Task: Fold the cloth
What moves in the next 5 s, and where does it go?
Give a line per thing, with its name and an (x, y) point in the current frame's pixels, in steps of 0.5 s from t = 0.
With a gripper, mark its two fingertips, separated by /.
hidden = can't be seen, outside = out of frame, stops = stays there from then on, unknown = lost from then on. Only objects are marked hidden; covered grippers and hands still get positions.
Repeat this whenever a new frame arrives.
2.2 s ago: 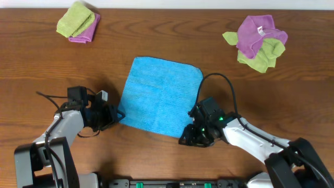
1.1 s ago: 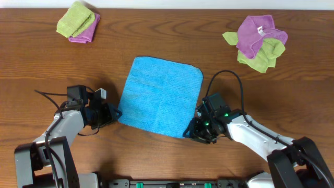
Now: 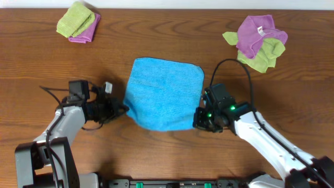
blue cloth: (165, 94) (166, 83) (165, 74) stops
robot's left gripper: (128, 108)/(129, 107) (132, 79)/(132, 79) (133, 56)/(133, 56) (135, 54)/(135, 54) (132, 64)/(133, 63) (125, 62)/(135, 60) (133, 51)/(134, 51) (137, 57)/(138, 57) (141, 58)/(141, 58) (139, 62)/(140, 62) (139, 68)/(139, 68)
robot's right gripper: (194, 123)/(194, 123) (199, 98)/(199, 98) (201, 73)/(201, 73) (205, 74)/(205, 74) (203, 80)/(204, 81) (196, 72)/(210, 77) (202, 69)/(202, 69) (201, 73)/(201, 73) (198, 80)/(198, 80) stops

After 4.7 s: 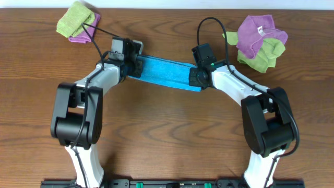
blue cloth: (165, 73) (166, 74) (167, 74) (168, 75) (168, 75) (168, 75) (167, 74) (165, 74) (169, 77) (173, 78) (173, 79)
robot's left gripper: (139, 66)/(139, 66) (138, 73)/(138, 73) (138, 78)/(139, 78) (138, 78)/(139, 78) (138, 78)/(139, 78) (138, 78)/(139, 78) (138, 78)/(139, 78) (138, 78)/(139, 78) (155, 83)/(155, 83) (160, 81)/(160, 81) (160, 78)/(161, 78)
robot's right gripper: (198, 80)/(198, 80) (198, 74)/(198, 74) (200, 73)/(200, 73) (225, 56)/(239, 63) (200, 71)/(211, 78) (193, 70)/(205, 76) (196, 72)/(198, 73) (190, 63)/(190, 63) (176, 63)/(176, 63) (178, 70)/(178, 70) (179, 72)/(179, 72)

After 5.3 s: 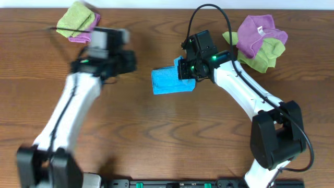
blue cloth: (173, 79) (173, 79) (172, 80) (172, 79) (172, 79) (172, 79) (171, 79) (170, 79) (165, 81) (161, 82) (162, 81)
robot's left gripper: (134, 61)/(134, 60) (107, 63)/(108, 63) (107, 63)/(108, 63) (107, 68)/(108, 68) (109, 69)/(109, 69) (108, 69)/(109, 69) (108, 69)/(109, 69) (108, 68)/(109, 68) (108, 68)/(109, 68) (107, 65)/(108, 65) (126, 87)/(132, 86)
robot's right gripper: (179, 71)/(179, 71) (172, 75)/(172, 75) (149, 82)/(159, 79) (155, 78)/(164, 76) (168, 77)/(177, 75) (166, 80)/(176, 78) (166, 81)/(174, 78) (169, 79)/(169, 79) (156, 84)/(157, 84) (155, 79)/(178, 67) (232, 63)/(232, 63)

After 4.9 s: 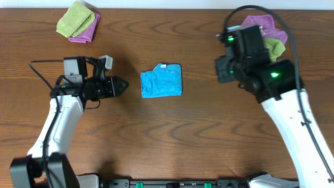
blue cloth: (162, 81) (162, 81) (162, 81) (162, 81) (162, 81) (157, 83) (157, 83) (157, 83) (151, 74) (144, 65) (81, 8)
robot's left gripper: (123, 85)/(129, 84) (133, 86)/(139, 83) (132, 86)/(141, 82) (132, 87)/(141, 83) (138, 85)/(148, 81) (138, 86)/(148, 82) (134, 86)/(143, 82) (133, 87)/(144, 83) (140, 85)/(148, 82) (138, 69)/(138, 69) (57, 2)/(57, 2)
robot's right gripper: (224, 63)/(229, 62) (205, 77)/(205, 77) (187, 73)/(187, 73) (184, 75)/(184, 75) (180, 76)/(180, 76) (174, 78)/(174, 78) (174, 78)/(174, 78) (173, 78)/(173, 78) (168, 81)/(168, 81) (181, 82)/(181, 82) (196, 73)/(196, 73)

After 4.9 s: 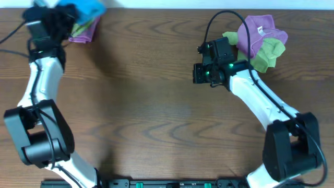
blue cloth: (83, 7) (69, 10) (72, 10) (72, 15) (70, 20) (69, 22) stops
robot's left gripper: (73, 6)/(73, 5) (62, 13)/(62, 12) (65, 12)/(65, 11) (64, 19)/(62, 14) (57, 29)/(50, 10) (63, 37)/(56, 18) (57, 44)/(52, 25) (46, 49)/(42, 31) (62, 17)/(62, 7) (80, 22)/(102, 22) (71, 70)/(109, 74)
robot's right gripper: (195, 74)/(195, 74) (197, 78)/(197, 78) (198, 80)/(198, 80) (198, 81)/(198, 81) (198, 81)/(198, 81) (198, 81)/(198, 81) (194, 83)/(194, 83) (194, 82)/(194, 82) (194, 78)/(194, 78) (238, 76)/(238, 76) (244, 117)/(270, 108)

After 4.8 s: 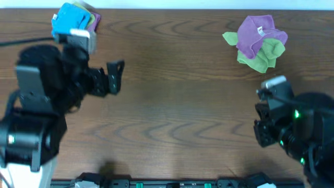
robot's left gripper: (89, 58)/(122, 65) (66, 75)/(104, 78) (59, 86)/(97, 87) (33, 105)/(71, 98) (71, 110)/(100, 107) (75, 115)/(102, 111) (76, 118)/(102, 113) (74, 117)/(101, 113) stops
robot's right gripper: (256, 107)/(256, 107) (238, 119)/(272, 107) (238, 119)/(272, 107) (238, 119)/(272, 107) (238, 119)/(272, 107) (238, 119)/(272, 107) (238, 119)/(272, 107) (238, 119)/(272, 107) (238, 119)/(272, 107) (238, 120)/(272, 107) (235, 115)/(267, 102)

